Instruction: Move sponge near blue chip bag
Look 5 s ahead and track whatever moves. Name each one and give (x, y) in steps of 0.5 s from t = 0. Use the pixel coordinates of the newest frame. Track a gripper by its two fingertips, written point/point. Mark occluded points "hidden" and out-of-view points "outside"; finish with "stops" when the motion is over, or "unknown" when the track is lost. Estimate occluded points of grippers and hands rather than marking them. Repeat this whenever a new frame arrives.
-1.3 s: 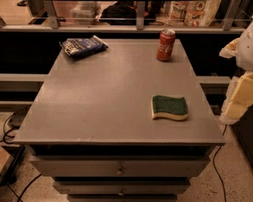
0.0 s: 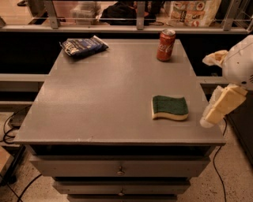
green and yellow sponge: (170, 108) (170, 108) (170, 108) (170, 108) (170, 104) (169, 99) (164, 94) (159, 89) (146, 80) (129, 68) (112, 56)
robot gripper: (205, 123)/(204, 61) (195, 125)/(195, 68) (184, 126)/(186, 75) (177, 127)/(179, 84) (175, 118)/(177, 89) (172, 108)/(174, 89) (167, 104)/(170, 84) (162, 99)/(166, 79) (149, 89)/(153, 70) (132, 76)/(136, 59) (114, 64)/(120, 49)

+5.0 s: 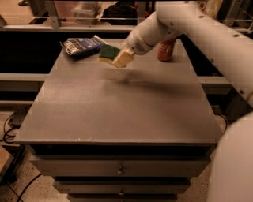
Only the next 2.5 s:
green and yellow sponge: (112, 56) (108, 47) (102, 48) (97, 52) (98, 56) (99, 60)
robot gripper: (114, 64)/(120, 49) (110, 56)/(116, 41) (104, 56)/(110, 42) (99, 60)/(106, 45) (97, 63)/(106, 46) (96, 66)/(107, 47)

